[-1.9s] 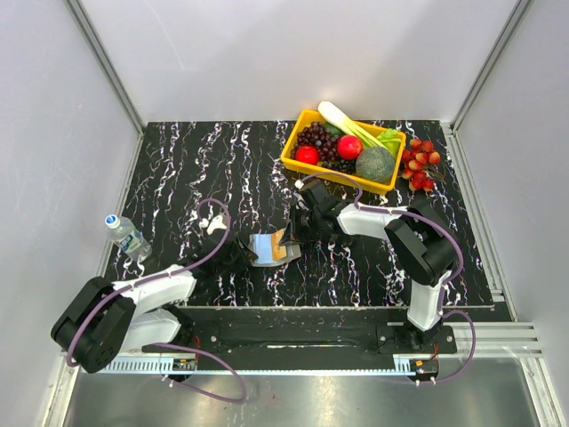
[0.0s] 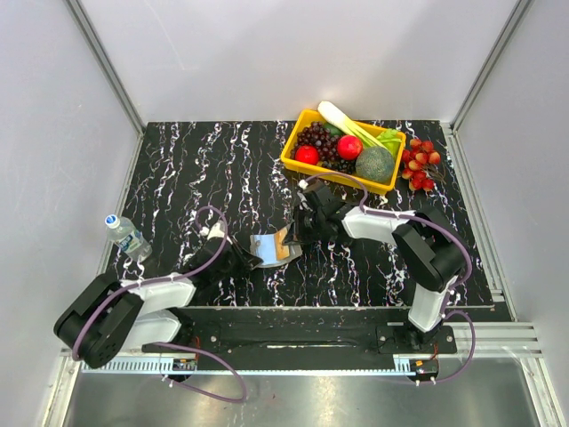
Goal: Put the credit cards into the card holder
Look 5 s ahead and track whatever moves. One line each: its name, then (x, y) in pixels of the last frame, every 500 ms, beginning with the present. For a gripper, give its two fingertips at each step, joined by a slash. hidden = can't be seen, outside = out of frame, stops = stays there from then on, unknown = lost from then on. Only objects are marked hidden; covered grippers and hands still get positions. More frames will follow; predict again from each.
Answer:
orange credit card: (283, 243) (281, 245) (278, 246) (277, 245) (276, 245) (276, 246) (275, 245) stops
robot's right gripper: (284, 243)/(284, 243) (283, 244)/(283, 244) (280, 246)/(280, 246) (277, 245)/(277, 245) (277, 244)/(277, 244) (279, 245)/(279, 245) (276, 245)/(276, 245) (274, 241)/(274, 241) (272, 238)/(272, 238) (272, 237)/(272, 237) (280, 241)/(280, 241)

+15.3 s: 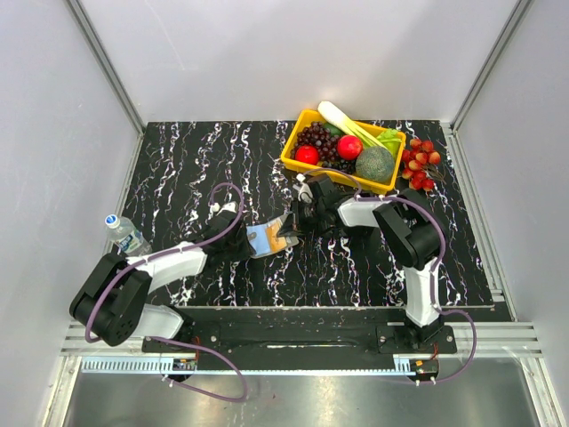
orange credit card: (276, 236) (286, 228) (288, 231) (287, 234) stops
robot's left gripper: (253, 252)/(253, 252) (247, 256)/(247, 256) (243, 252)/(250, 251) (228, 259)/(244, 255) (238, 242)/(254, 239) (245, 251)/(260, 247) (245, 251)/(260, 247) (248, 250)/(263, 247) (252, 247)/(262, 245) (265, 242)/(265, 242) (271, 242)/(280, 240)
robot's right gripper: (278, 236)/(278, 236) (289, 224)/(289, 224) (290, 231)/(290, 231) stops

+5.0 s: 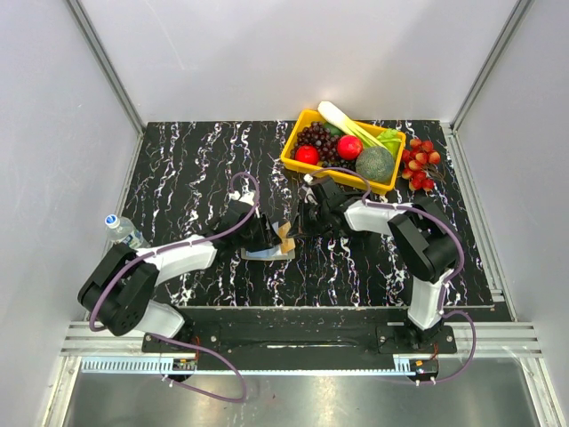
orange credit card: (286, 238) (292, 222) (287, 222) (284, 226) (279, 230) (273, 234) (270, 237) (269, 238) (267, 240) stops
robot's left gripper: (271, 242)/(280, 240) (272, 247)/(280, 246) (274, 248)/(283, 246) (270, 244)/(282, 242) (256, 249)/(262, 248) (256, 249)/(261, 248) (248, 251)/(254, 249) (243, 251)/(253, 248) (243, 251)/(252, 248) (243, 250)/(250, 248) (227, 255)/(247, 247)
robot's right gripper: (288, 236)/(288, 236) (295, 219)/(295, 219) (289, 220)/(289, 220) (285, 226)/(285, 226) (283, 228)/(283, 228) (273, 231)/(273, 231) (272, 238)/(272, 238) (272, 239)/(272, 239) (270, 240)/(270, 240) stops

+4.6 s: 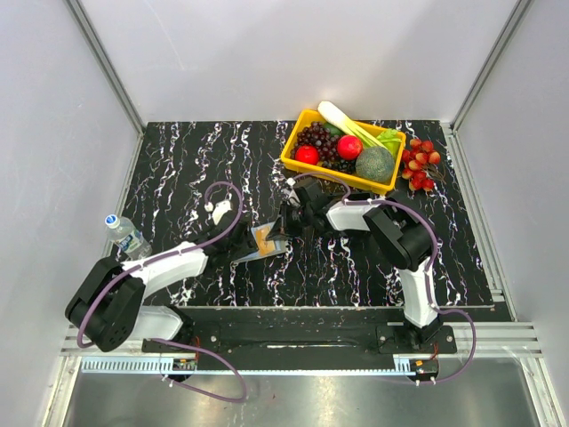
grey card holder with blue sleeves: (258, 242) (258, 244) (258, 243) (258, 241) (259, 240) (263, 239) (265, 238) (266, 237) (268, 237) stops
robot's left gripper: (239, 250)/(254, 244) (222, 259)/(244, 250) (229, 254)/(239, 250) (233, 251)/(234, 251) (235, 250)/(236, 249) (238, 248)/(238, 248) (243, 248)/(243, 248) (244, 248)/(244, 248) stops

